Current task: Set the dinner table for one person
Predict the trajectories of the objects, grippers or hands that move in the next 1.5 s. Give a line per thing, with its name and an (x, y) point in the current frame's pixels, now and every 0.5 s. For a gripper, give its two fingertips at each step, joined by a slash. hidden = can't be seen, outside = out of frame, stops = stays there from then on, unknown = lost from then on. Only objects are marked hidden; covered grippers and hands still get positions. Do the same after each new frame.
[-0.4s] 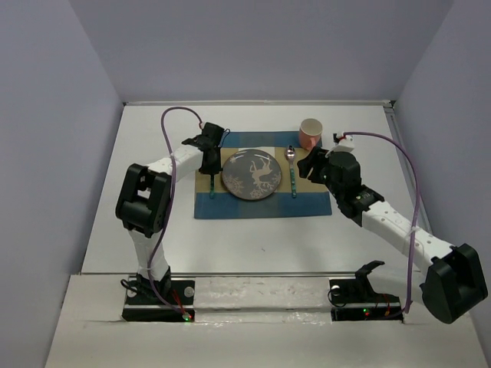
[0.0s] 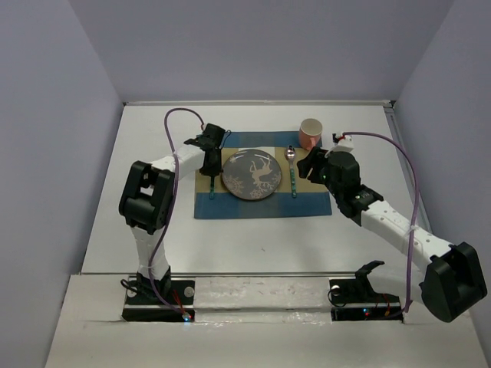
robot's left gripper: (214, 174)/(215, 174) (203, 175)/(221, 176) (186, 141)/(212, 139) (160, 154)/(188, 151)

